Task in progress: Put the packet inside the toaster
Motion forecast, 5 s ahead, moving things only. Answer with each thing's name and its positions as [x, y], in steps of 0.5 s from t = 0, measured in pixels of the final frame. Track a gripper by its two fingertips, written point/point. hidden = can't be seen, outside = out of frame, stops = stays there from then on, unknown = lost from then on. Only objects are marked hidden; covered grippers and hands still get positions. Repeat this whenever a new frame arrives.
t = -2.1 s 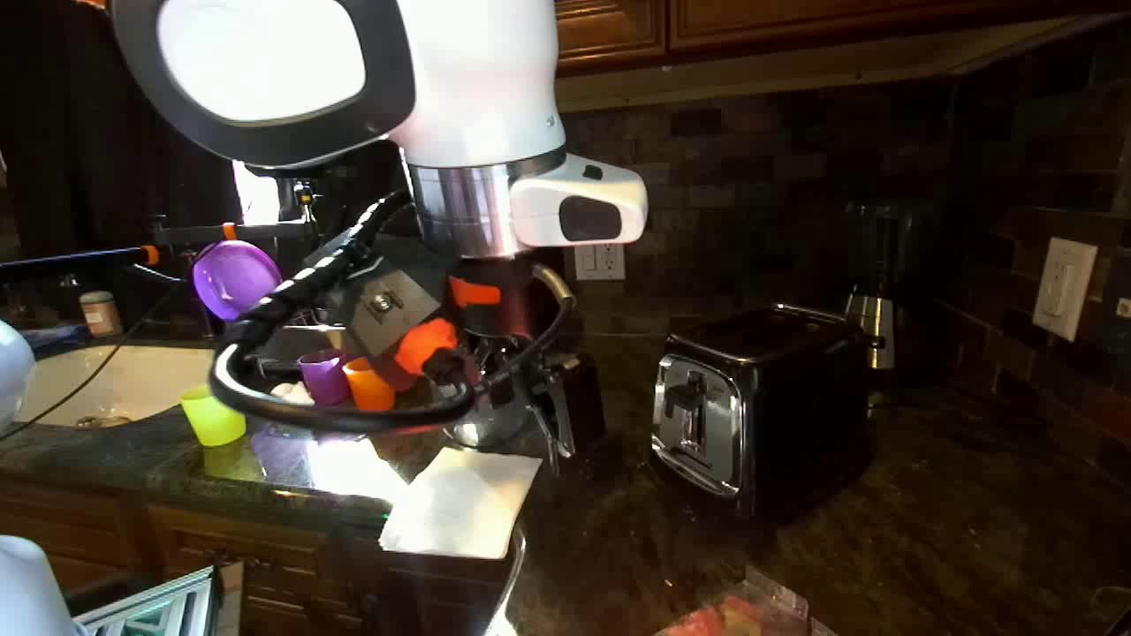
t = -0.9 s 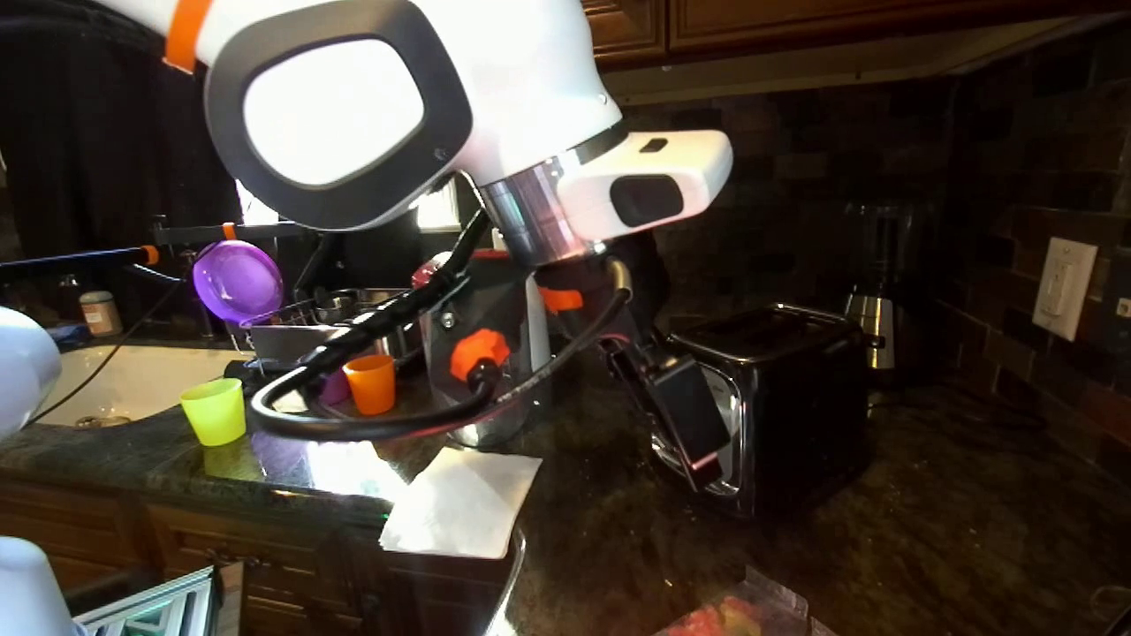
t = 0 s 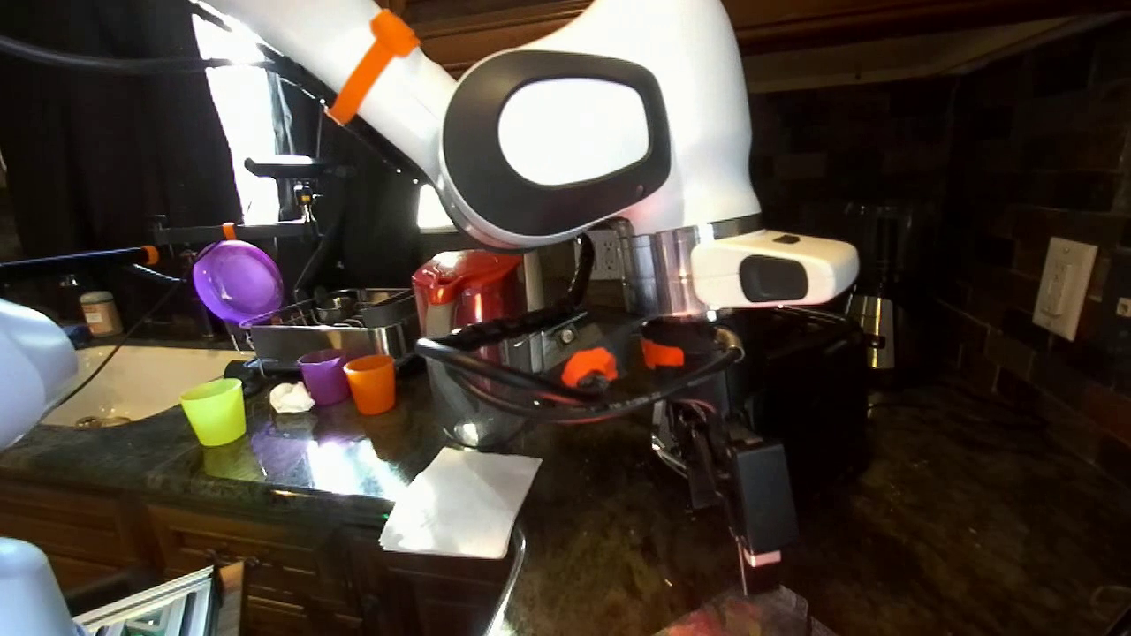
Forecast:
clear packet of colorful candy: [740, 622] [740, 622] [740, 622] [740, 622] [743, 621] [750, 617] [755, 613] [757, 590] [747, 567] [730, 550] [709, 508]
gripper: [760, 588]/[707, 509] [787, 625]/[742, 532] [801, 631]/[773, 539] [796, 627]/[776, 542] [801, 628]/[787, 567] [800, 610]/[797, 599] [804, 597]/[803, 596] [806, 546]/[806, 545] [778, 494]/[778, 493] [746, 472]/[746, 472] [726, 434]/[726, 434]

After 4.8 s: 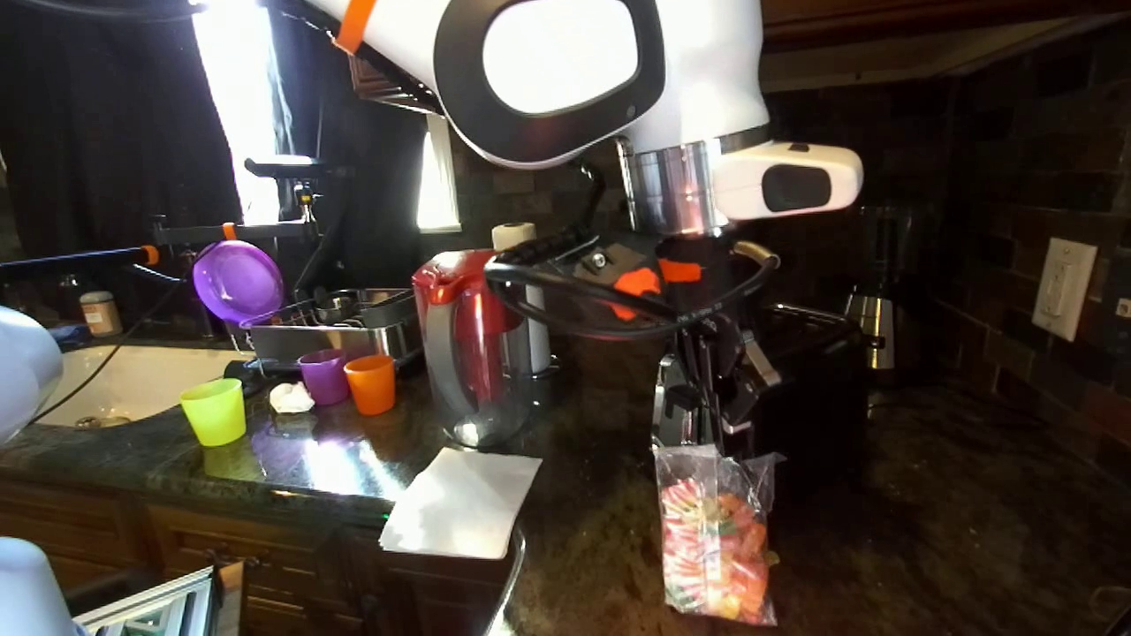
clear packet of colorful candy: [718, 535] [696, 467] [693, 384] [692, 299] [695, 261] [696, 262] [696, 264] [708, 253] [732, 256] [743, 268] [749, 286]
gripper: [732, 453]/[732, 452] [710, 387]/[709, 387] [685, 277]/[685, 277] [694, 198]/[693, 198] [704, 190]/[703, 190] [704, 190]/[704, 190] [704, 195]/[704, 196] [716, 186]/[716, 186] [737, 191]/[736, 191] [750, 205]/[749, 205] [761, 227]/[760, 227]

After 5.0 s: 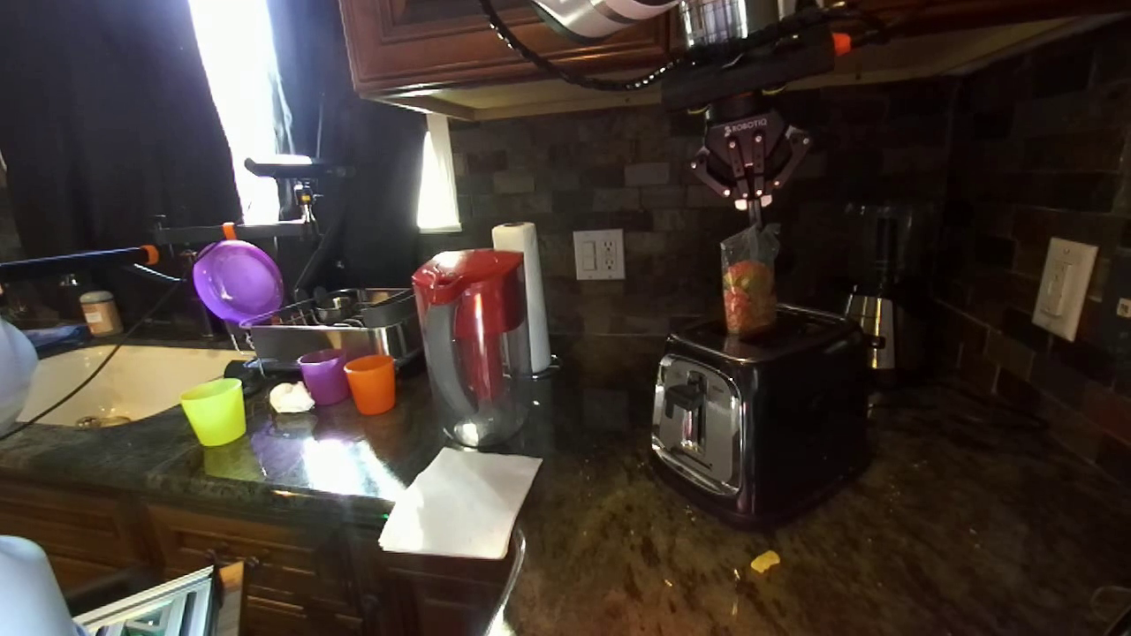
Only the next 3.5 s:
clear packet of colorful candy: [749, 286] [747, 305] [746, 320] stops
gripper: [761, 227]/[760, 227] [762, 251]/[761, 251] [759, 269]/[758, 270] [757, 279]/[756, 279] [776, 276]/[738, 279] [789, 241]/[708, 249] [783, 206]/[697, 219] [762, 189]/[674, 205]

